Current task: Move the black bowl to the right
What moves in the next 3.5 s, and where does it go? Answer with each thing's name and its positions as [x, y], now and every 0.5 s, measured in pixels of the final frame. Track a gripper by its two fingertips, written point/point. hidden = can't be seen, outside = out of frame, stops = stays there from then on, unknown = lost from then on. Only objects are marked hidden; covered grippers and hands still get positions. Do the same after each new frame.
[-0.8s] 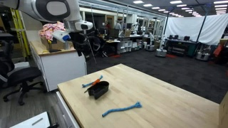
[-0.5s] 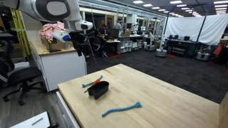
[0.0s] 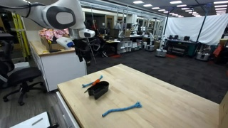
black bowl: [98, 90] [98, 90] [98, 90] [98, 90] [100, 91] [102, 93] [105, 97] [105, 97]
robot gripper: [81, 62]/[89, 65] [83, 70]/[89, 73] [86, 75]/[88, 76] [89, 81]/[90, 81] [94, 84]/[96, 84] [100, 87]/[101, 87] [101, 90]/[103, 91] [98, 84]/[100, 85]

